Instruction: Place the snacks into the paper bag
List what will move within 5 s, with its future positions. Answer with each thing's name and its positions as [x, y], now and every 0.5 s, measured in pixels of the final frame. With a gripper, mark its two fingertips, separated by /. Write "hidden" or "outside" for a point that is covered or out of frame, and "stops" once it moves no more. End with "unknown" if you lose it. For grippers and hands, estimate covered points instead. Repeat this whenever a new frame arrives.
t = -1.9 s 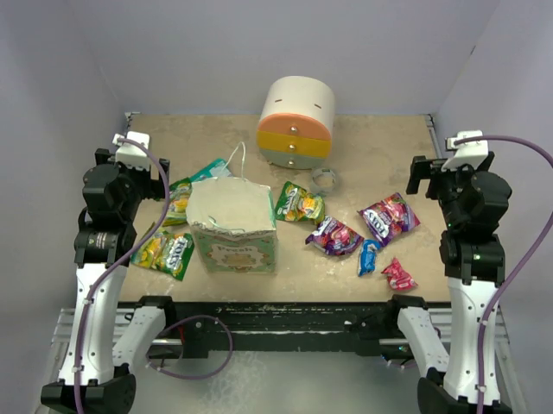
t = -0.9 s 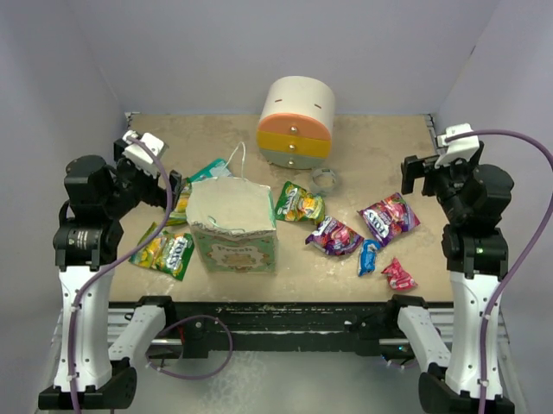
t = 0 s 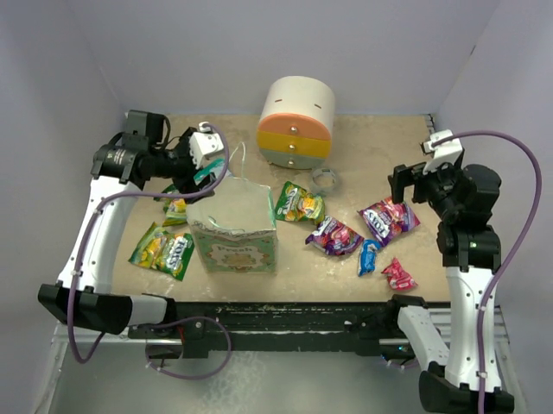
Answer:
green printed paper bag: [232, 224] [232, 224] [226, 209] [236, 188] [241, 183] [247, 190] [241, 191] [228, 187] [237, 190] [239, 196] [238, 200]
robot's left gripper: [203, 163]/[215, 192] [212, 170]/[218, 188] [211, 187]/[211, 187] [207, 164]/[207, 164] [203, 163]/[203, 163] [212, 178]/[212, 178] [203, 182]/[203, 182] [186, 179]/[186, 179] [201, 179]/[202, 179] [206, 185]/[209, 185] [205, 189]/[214, 187]
robot's right gripper: [390, 175]/[427, 163] [389, 177]/[425, 165] [388, 182]/[425, 170] [388, 182]/[424, 170] [387, 182]/[423, 170] [388, 182]/[424, 171] [388, 183]/[424, 172] [388, 182]/[423, 171] [381, 185]/[413, 171] [334, 204]/[353, 180] [304, 216]/[316, 192]

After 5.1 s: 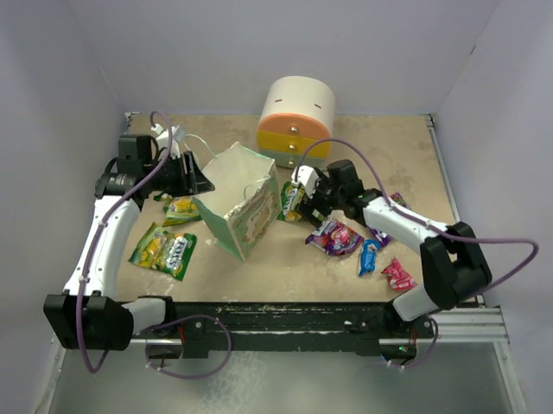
green printed paper bag: [238, 200] [239, 200] [244, 204] [249, 206] [249, 207] [245, 204] [230, 194] [228, 189] [224, 193] [224, 193] [225, 177]
green Fox's candy packet: [300, 204] [300, 204] [305, 206] [313, 205] [316, 203] [318, 204] [319, 201] [320, 198] [322, 196] [328, 198] [332, 194]
robot's left gripper: [204, 188]/[214, 187] [206, 187]/[218, 187] [212, 192]/[221, 192] [218, 194]/[227, 194] [213, 188]/[226, 191] [200, 177]/[220, 187] [201, 175]/[221, 186] [180, 170]/[205, 182] [156, 164]/[182, 171] [170, 161]/[189, 169] [188, 167]/[196, 171]
robot's right gripper: [302, 217]/[313, 192] [301, 215]/[310, 195] [310, 215]/[316, 203] [326, 213]/[334, 198] [327, 218]/[336, 202] [332, 209]/[333, 207] [334, 201]/[334, 200] [336, 200]/[336, 199] [340, 199]/[340, 199] [344, 200]/[345, 200] [348, 199]/[348, 199]

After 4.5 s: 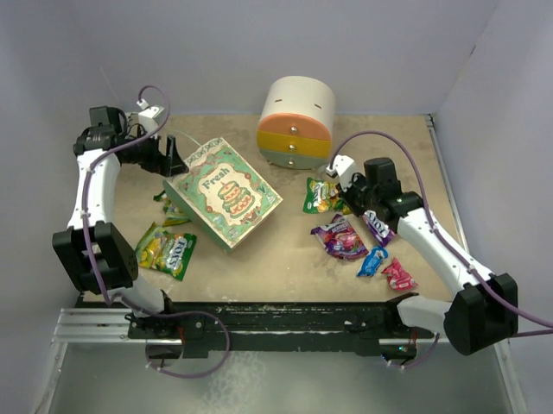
green printed paper bag: [224, 193] [225, 177] [226, 161] [235, 154] [268, 182] [262, 190] [267, 191] [269, 189] [273, 179] stops
green Fox's candy packet: [327, 198] [332, 194] [337, 190] [342, 187] [348, 186] [353, 185] [354, 185] [354, 185] [353, 184] [349, 167] [355, 124]
robot's left gripper: [170, 161]/[189, 169] [188, 167]/[196, 171] [212, 174]/[212, 174] [225, 151]/[225, 151] [247, 164]/[247, 164] [264, 175]/[264, 175] [281, 175]/[285, 180] [290, 175]/[291, 175] [294, 168]/[300, 176] [287, 153]/[300, 180] [285, 114]/[303, 146]
robot's right gripper: [344, 201]/[345, 200] [348, 199]/[348, 199] [352, 197]/[352, 197] [361, 194]/[361, 194] [366, 193]/[367, 192] [372, 193]/[372, 193] [373, 192]/[374, 192] [373, 193]/[373, 193] [371, 193]/[371, 193] [369, 170]/[370, 170] [377, 132]/[378, 132]

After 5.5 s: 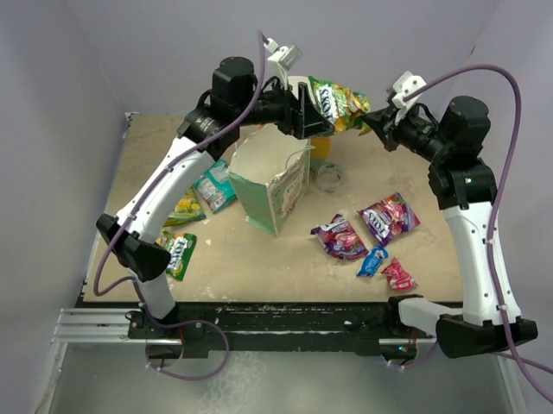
green Fox's candy packet: [339, 106] [334, 114] [305, 110] [249, 102] [258, 123] [266, 142] [272, 158] [273, 162] [274, 166] [272, 172] hidden
robot's left gripper: [319, 118]/[334, 126] [333, 130]/[334, 130] [308, 120]/[308, 120] [252, 119]/[252, 119] [256, 139]/[256, 139] [263, 155]/[263, 155] [266, 167]/[266, 167] [264, 171]/[264, 171] [266, 175]/[266, 175] [270, 175]/[270, 176] [273, 174]/[275, 180]
robot's right gripper: [364, 115]/[364, 115] [357, 118]/[358, 118] [354, 143]/[371, 123] [361, 171]/[384, 147] [363, 181]/[390, 157] [363, 186]/[390, 162] [364, 187]/[391, 164] [364, 187]/[392, 164] [363, 188]/[390, 166] [365, 193]/[392, 172] [366, 199]/[392, 180]

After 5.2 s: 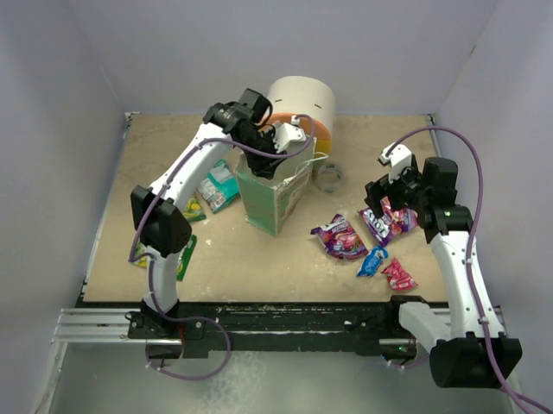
purple Fox's candy packet: [389, 218] [389, 218] [389, 218] [389, 218] [389, 218] [389, 218] [390, 215] [394, 195] [385, 131] [356, 93] [329, 98]
robot's left gripper: [271, 169]/[273, 178] [257, 144]/[265, 166] [199, 126]/[222, 151] [179, 147]/[205, 165] [183, 152]/[208, 172] [185, 154]/[210, 175] [186, 155]/[210, 175] [191, 157]/[213, 178] [202, 140]/[221, 164] [236, 114]/[251, 142] [285, 105]/[293, 132]
robot's right gripper: [366, 199]/[392, 180] [373, 199]/[402, 182] [375, 201]/[404, 185] [384, 208]/[411, 195] [399, 201]/[420, 193] [393, 210]/[404, 206] [395, 207]/[395, 207] [400, 184]/[401, 184] [408, 122]/[408, 122] [380, 81]/[380, 80] [343, 87]/[343, 86]

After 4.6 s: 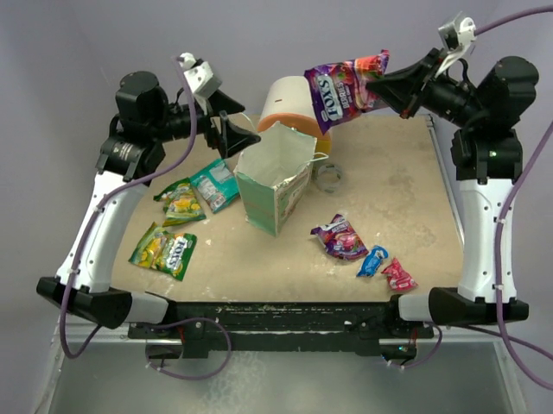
purple Fox's candy packet: [347, 90] [324, 100] [309, 110] [303, 112] [280, 111] [270, 126] [272, 138] [273, 144] [274, 154] stops
robot's left gripper: [246, 108]/[260, 136] [294, 109]/[301, 136] [302, 122]/[306, 135] [302, 132]/[302, 132] [272, 122]/[272, 122] [262, 140]/[263, 140] [266, 149]/[266, 149] [268, 154]/[268, 154] [268, 164]/[268, 164] [265, 161]/[265, 161] [263, 164]/[263, 165]
robot's right gripper: [369, 81]/[369, 80] [336, 91]/[336, 91] [328, 100]/[328, 100] [327, 112]/[329, 108] [340, 123]/[360, 103] [362, 149]/[388, 132] [376, 163]/[404, 149] [379, 164]/[407, 151] [379, 168]/[407, 154] [377, 174]/[404, 160] [376, 177]/[403, 163]

